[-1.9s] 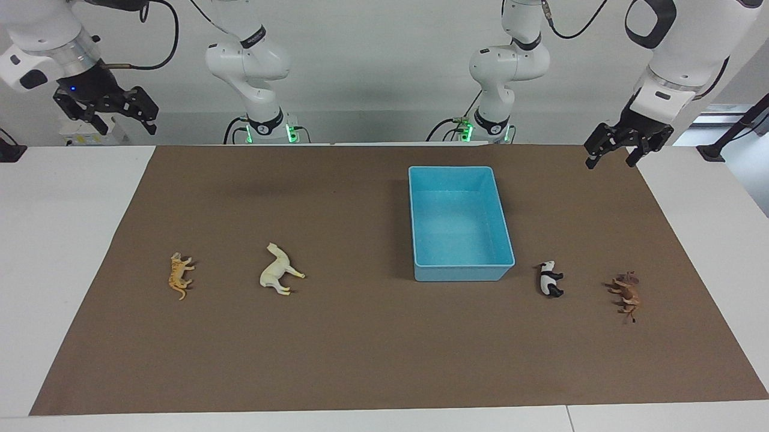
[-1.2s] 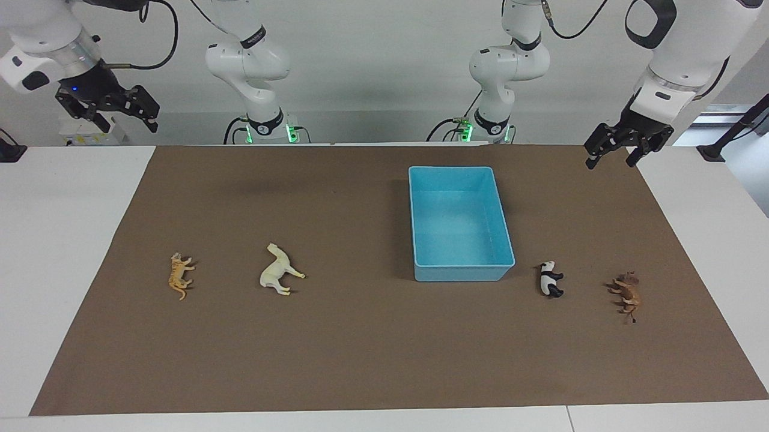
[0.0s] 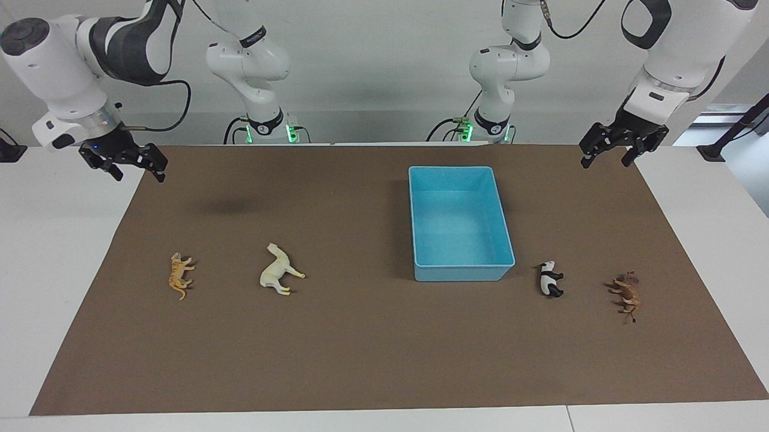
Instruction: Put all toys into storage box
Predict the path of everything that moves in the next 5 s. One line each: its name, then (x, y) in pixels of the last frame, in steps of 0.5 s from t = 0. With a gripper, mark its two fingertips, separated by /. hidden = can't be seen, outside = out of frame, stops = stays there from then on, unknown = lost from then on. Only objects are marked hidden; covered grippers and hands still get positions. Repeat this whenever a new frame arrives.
orange toy tiger: (179, 275) (179, 275) (179, 275) (179, 275) (179, 275) (175, 275) (173, 276) (168, 265) (154, 239) (163, 228) (258, 215)
toy panda: (549, 280) (549, 280) (549, 280) (549, 280) (549, 280) (550, 280) (556, 274) (539, 232) (493, 196) (474, 224) (476, 235)
robot's left gripper: (587, 165)/(625, 163) (584, 193)/(622, 191) (560, 258)/(596, 258) (537, 269)/(571, 270) (539, 274)/(573, 276) (538, 282)/(571, 283) (543, 282)/(557, 283) (561, 236)/(576, 236) (475, 192)/(491, 190) (466, 192)/(502, 190) (559, 206)/(599, 209)
robot's right gripper: (121, 179)/(160, 180) (130, 224)/(168, 225) (151, 261)/(189, 261) (145, 270)/(182, 268) (148, 275)/(184, 271) (154, 277)/(188, 271) (166, 277)/(181, 274) (170, 277)/(185, 274) (146, 236)/(163, 233) (142, 223)/(159, 220) (258, 216)/(274, 218)

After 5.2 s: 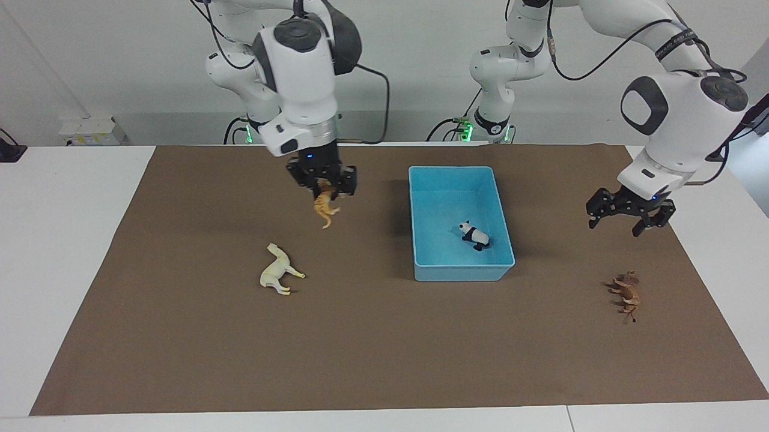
orange toy tiger: (324, 203) (431, 188) (448, 214) (452, 221) stops
cream toy horse: (279, 270) (279, 270) (279, 270) (279, 270) (279, 270) (279, 270) (279, 270) (279, 270) (279, 270) (283, 255) (370, 246)
brown toy lion: (627, 295) (627, 295) (627, 295) (627, 295) (626, 290) (619, 276) (519, 239) (483, 246) (465, 253) stops
robot's left gripper: (594, 225)/(635, 232) (618, 263)/(657, 273) (607, 271)/(644, 281) (611, 280)/(647, 289) (616, 287)/(633, 291) (610, 268)/(627, 271) (505, 233)/(522, 232) (470, 227)/(503, 224) (507, 224)/(544, 222) (579, 199)/(617, 194) (591, 163)/(629, 157)
robot's right gripper: (317, 200)/(332, 203) (426, 186)/(439, 190) (440, 183)/(463, 191) (377, 201)/(409, 219) (280, 246)/(310, 268) (259, 262)/(289, 275) (252, 267)/(282, 277) (254, 269)/(284, 280) (262, 271)/(285, 280) (272, 258)/(287, 263) (421, 224)/(436, 228)

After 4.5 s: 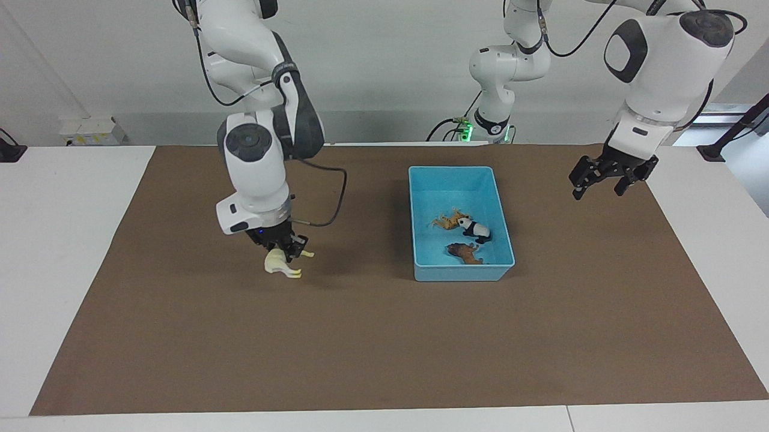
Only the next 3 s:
cream toy horse: (284, 254) (375, 245) (461, 237) (470, 240) stops
robot's left gripper: (580, 196)/(619, 192) (591, 161)/(629, 156) (587, 158)/(625, 153) (580, 154)/(617, 150) stops
robot's right gripper: (276, 255)/(291, 260) (427, 224)/(442, 228) (453, 229)/(470, 237) (430, 212)/(457, 228) (293, 219)/(326, 234) (136, 217)/(184, 215) (104, 142)/(153, 142)

